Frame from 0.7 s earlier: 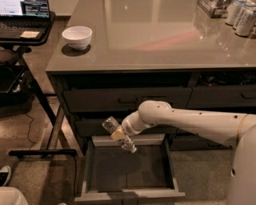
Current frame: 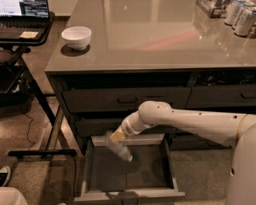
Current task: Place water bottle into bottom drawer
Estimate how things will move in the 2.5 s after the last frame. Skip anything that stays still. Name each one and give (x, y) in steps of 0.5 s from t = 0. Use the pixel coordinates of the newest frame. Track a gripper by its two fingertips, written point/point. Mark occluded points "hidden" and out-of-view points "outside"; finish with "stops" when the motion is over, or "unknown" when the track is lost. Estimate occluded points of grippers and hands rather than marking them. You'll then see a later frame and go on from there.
clear plastic water bottle: (118, 147) (118, 169) stops
robot gripper with yellow fingers: (111, 139)/(112, 137) (107, 148)/(107, 145) (108, 149)/(107, 146) (116, 135)/(115, 132) (125, 121)/(123, 117) (130, 112)/(128, 108)

